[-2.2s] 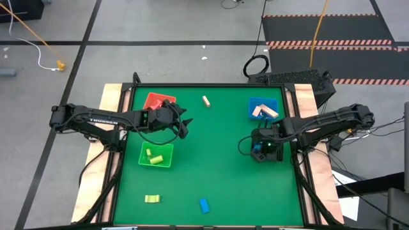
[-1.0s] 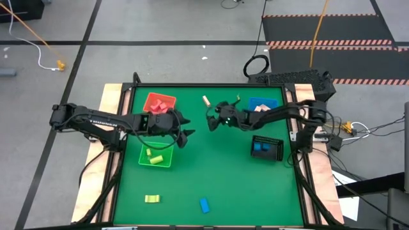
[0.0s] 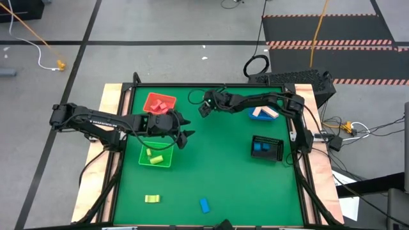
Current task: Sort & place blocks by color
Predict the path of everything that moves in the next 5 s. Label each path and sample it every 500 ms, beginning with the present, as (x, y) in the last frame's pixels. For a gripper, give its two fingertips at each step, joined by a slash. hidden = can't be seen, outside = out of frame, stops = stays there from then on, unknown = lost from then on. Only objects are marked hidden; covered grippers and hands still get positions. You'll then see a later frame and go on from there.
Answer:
natural wooden block: hidden (206, 100) (213, 96) hidden hidden (272, 137) stops
robot's left gripper: (191, 122)/(195, 131) (191, 122)/(195, 131) (190, 123)/(195, 131) (190, 123)/(194, 132) (190, 129)/(194, 138) (187, 156)/(187, 166) (160, 190)/(158, 201) (147, 198)/(147, 209) (154, 192)/(154, 203) (163, 185)/(163, 196) (169, 177)/(167, 189)
robot's right gripper: (203, 105)/(211, 100) (207, 104)/(210, 103) (214, 102)/(215, 102) (247, 107)/(248, 106) (269, 119)/(271, 118) (264, 119)/(271, 114) (250, 114)/(257, 109) (256, 127)/(263, 123) (276, 131)/(283, 126) (275, 134)/(282, 129) (273, 141)/(279, 136)

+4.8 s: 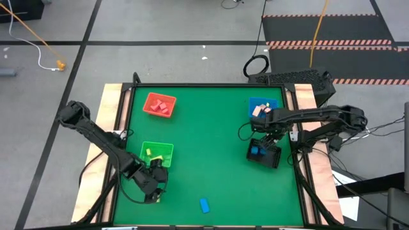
natural wooden block: (273, 139) (273, 139) (274, 139) (277, 140) (280, 141) (264, 126) (256, 109) (257, 105) stops
robot's left gripper: (167, 181)/(165, 192) (171, 174)/(170, 185) (173, 171)/(171, 182) (174, 169)/(172, 180) (174, 168)/(173, 180) (176, 167)/(175, 178) (179, 167)/(177, 178) (177, 168)/(177, 179) (164, 188)/(163, 199) (149, 193)/(148, 204) (153, 192)/(152, 204)
robot's right gripper: (273, 142)/(279, 136) (271, 140)/(277, 134) (272, 139)/(278, 133) (272, 142)/(276, 137) (282, 144)/(284, 140) (266, 136)/(269, 133) (251, 113)/(254, 111) (255, 108)/(262, 104) (252, 112)/(260, 106) (250, 114)/(258, 108) (249, 112)/(257, 107)

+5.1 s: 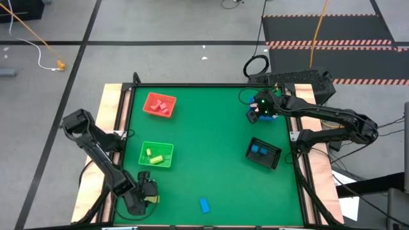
lime green arch block: (152, 199) (151, 196) (160, 189) (169, 165) (164, 153) (166, 155) hidden hidden (155, 152) stops
robot's left gripper: (152, 192)/(150, 203) (152, 191)/(152, 201) (160, 193)/(160, 199) (170, 161)/(172, 167) (159, 151)/(162, 155) (158, 149)/(164, 158) (174, 163)/(176, 170) (180, 177)/(180, 184) (185, 178)/(184, 185) (199, 193)/(196, 200) (204, 195)/(201, 202)
robot's right gripper: (248, 112)/(256, 106) (244, 108)/(253, 103) (243, 106)/(251, 101) (243, 106)/(251, 101) (243, 106)/(251, 101) (243, 106)/(251, 101) (243, 106)/(251, 101) (241, 103)/(249, 99) (234, 102)/(240, 101) stops

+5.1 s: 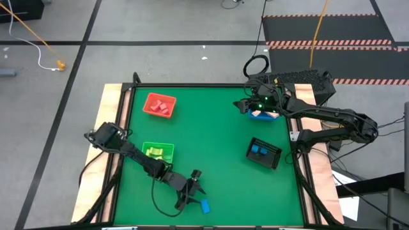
blue rectangular block: (204, 205) (204, 205) (204, 205) (207, 205) (213, 199) (219, 185) (222, 164) (225, 144) (227, 135) (228, 134) (231, 133)
robot's left gripper: (205, 195)/(201, 204) (206, 194)/(197, 207) (210, 197)/(201, 210) (205, 198)/(201, 205) (207, 199)/(205, 204) (218, 180)/(217, 185) (216, 142)/(218, 147) (218, 134)/(220, 139) (221, 132)/(223, 137) (221, 132)/(224, 138) (220, 130)/(225, 140)
robot's right gripper: (233, 102)/(240, 100) (233, 102)/(240, 100) (233, 102)/(240, 100) (233, 102)/(240, 100) (233, 102)/(240, 100) (233, 102)/(240, 100) (231, 109)/(236, 108) (226, 128)/(229, 127) (226, 134)/(227, 133) stops

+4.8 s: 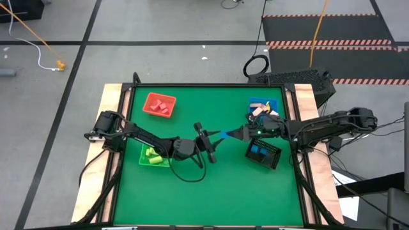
blue rectangular block: (228, 134) (236, 132) (254, 143) (257, 150) (256, 153) stops
robot's left gripper: (221, 132)/(224, 138) (219, 129)/(226, 143) (220, 132)/(225, 146) (220, 131)/(225, 144) (219, 132)/(225, 145) (203, 128)/(207, 139) (171, 129)/(173, 138) (166, 136)/(166, 145) stops
robot's right gripper: (227, 134)/(227, 133) (235, 131)/(235, 131) (254, 141)/(255, 140) (259, 150)/(260, 149) (257, 152)/(262, 148) (253, 151)/(255, 145) (247, 137)/(249, 128) stops

